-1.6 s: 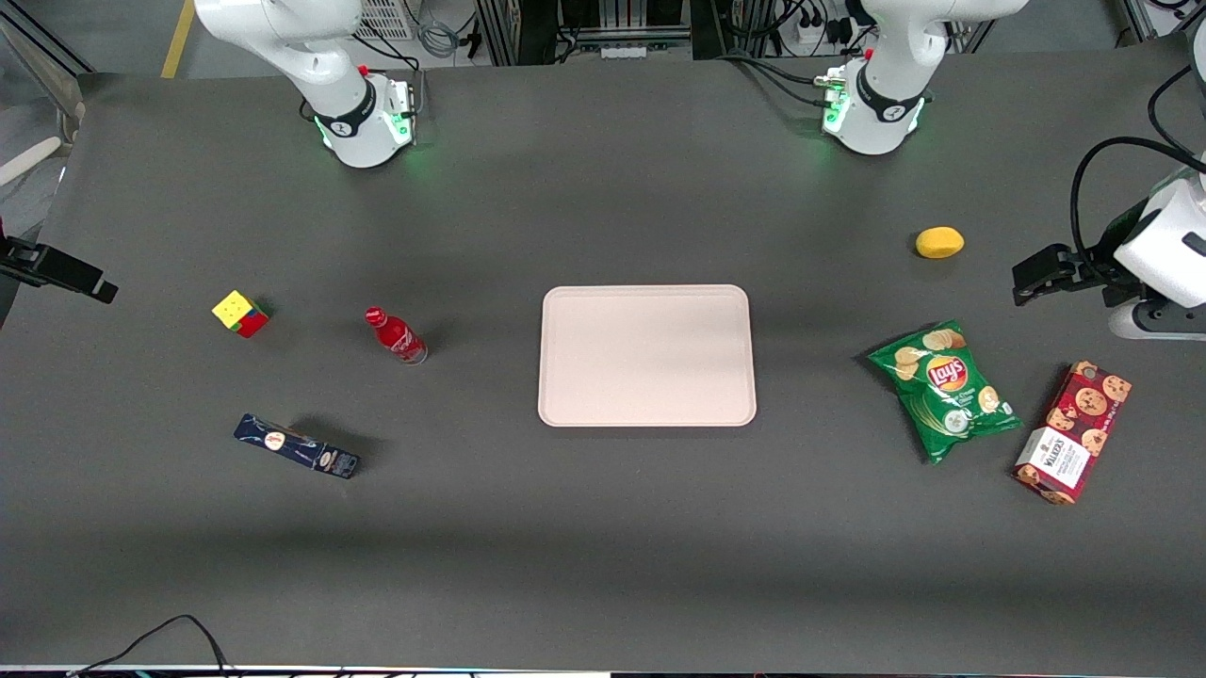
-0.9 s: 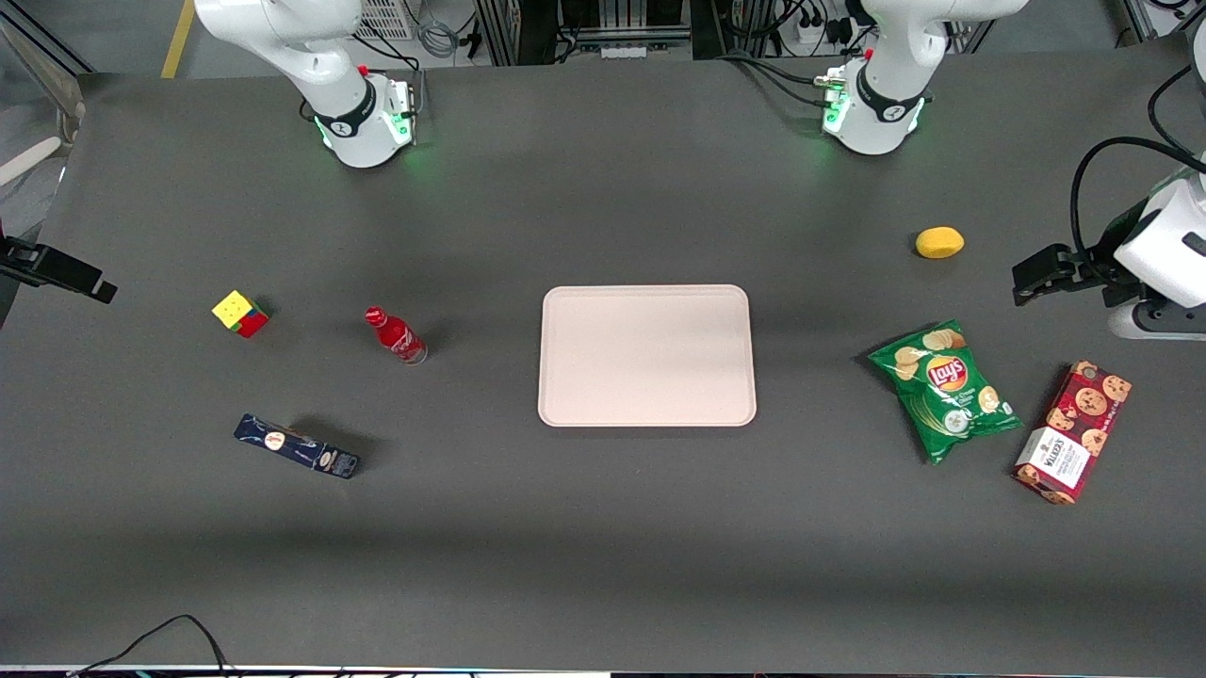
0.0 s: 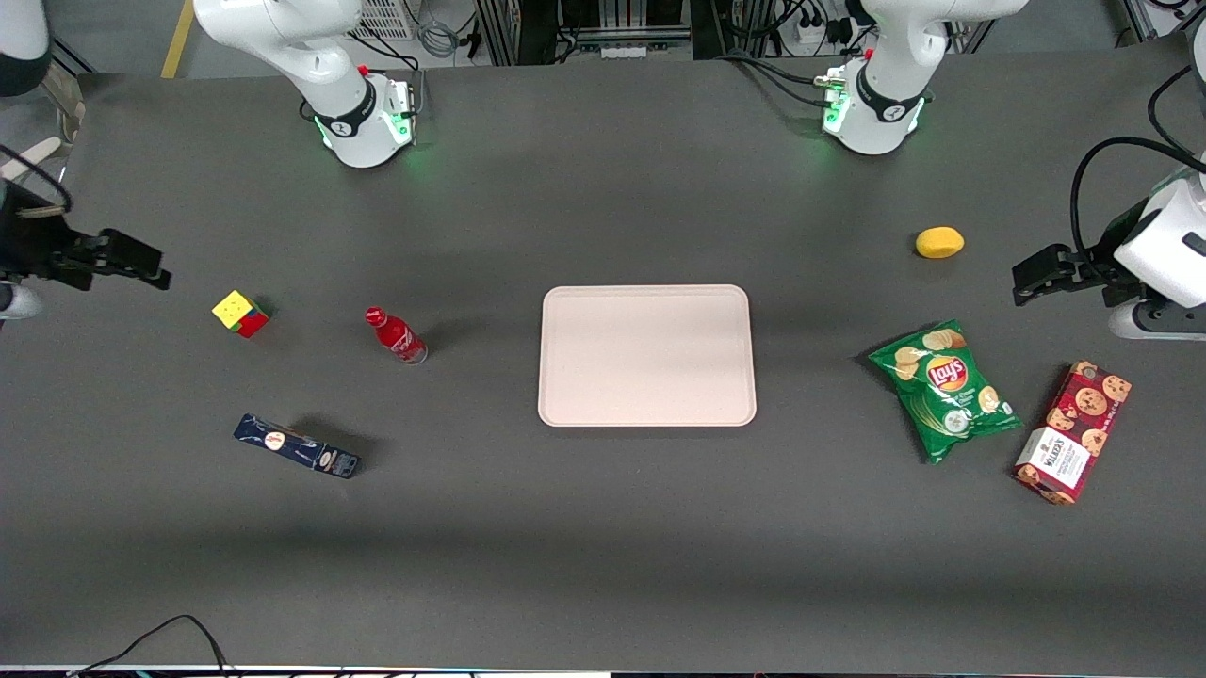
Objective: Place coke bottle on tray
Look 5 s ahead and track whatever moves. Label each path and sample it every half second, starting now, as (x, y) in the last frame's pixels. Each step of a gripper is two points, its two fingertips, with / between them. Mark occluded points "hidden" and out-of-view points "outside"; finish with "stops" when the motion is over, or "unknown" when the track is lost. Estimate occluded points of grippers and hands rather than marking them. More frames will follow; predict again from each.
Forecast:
gripper: (95, 284)/(167, 283) (177, 281)/(251, 270) (263, 284)/(330, 268) (312, 313)/(372, 299) (333, 319)/(389, 307) (344, 325)/(397, 313) (351, 330)/(403, 318) (359, 331)/(409, 320) (365, 330)/(415, 318) (375, 329)/(409, 321) (380, 329)/(405, 323)

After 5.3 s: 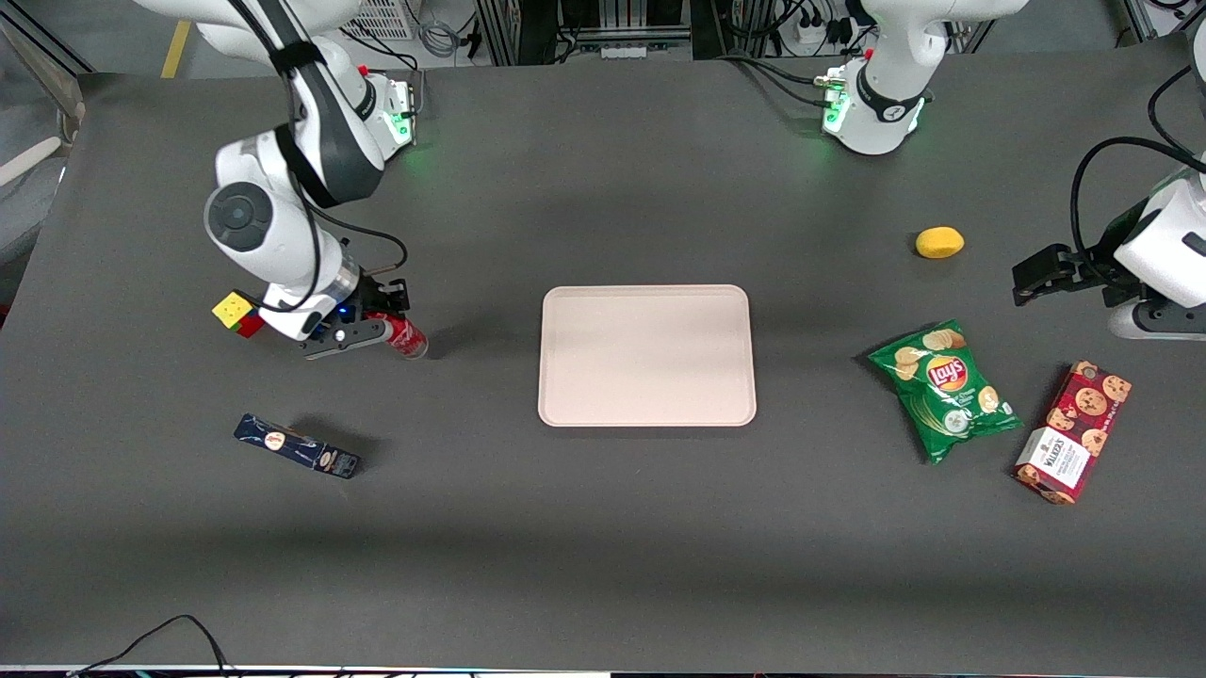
red coke bottle: (398, 331) (375, 305) (437, 283) (542, 280) (564, 344) (569, 354) stops
gripper: (373, 324)/(400, 317) (339, 293)/(371, 283) (415, 263)/(449, 256) (527, 255)/(559, 253) (550, 331)/(579, 329) (556, 342)/(583, 340) (556, 346)/(583, 344) (546, 349)/(587, 346) (538, 350)/(592, 346) (486, 319)/(551, 311) (279, 272)/(363, 262)

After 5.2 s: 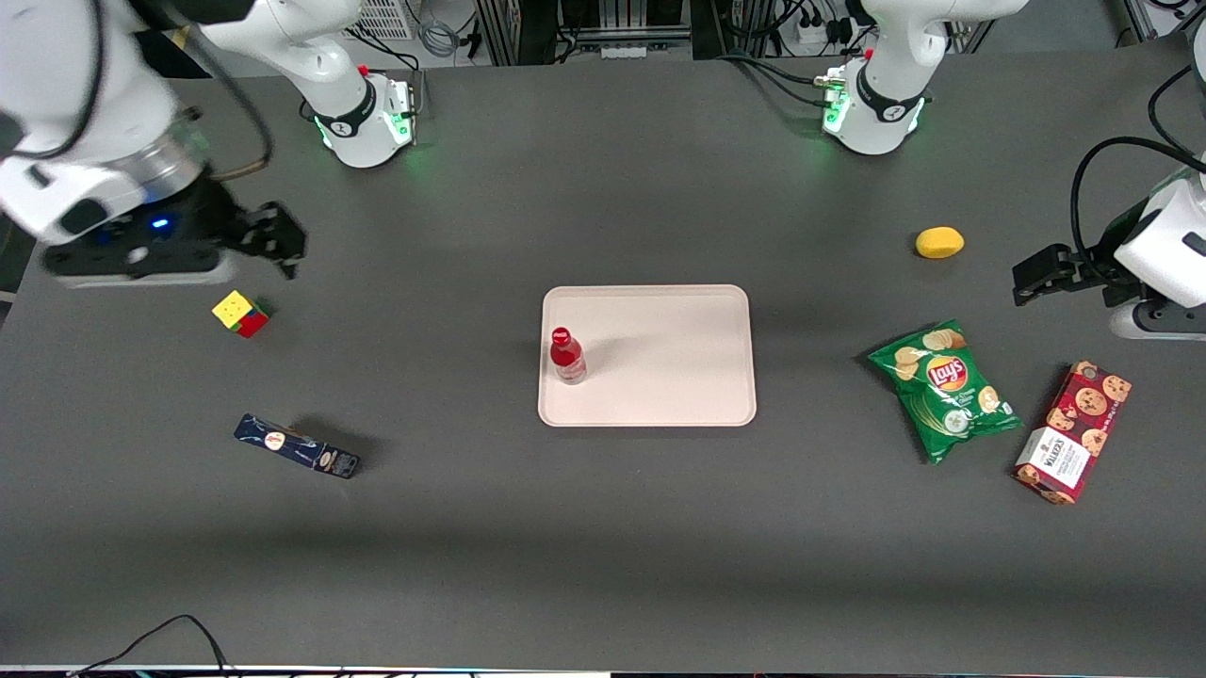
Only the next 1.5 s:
gripper: (204, 275)/(290, 272) (129, 307)/(202, 312) (100, 289)/(170, 297) (94, 291)/(161, 297)

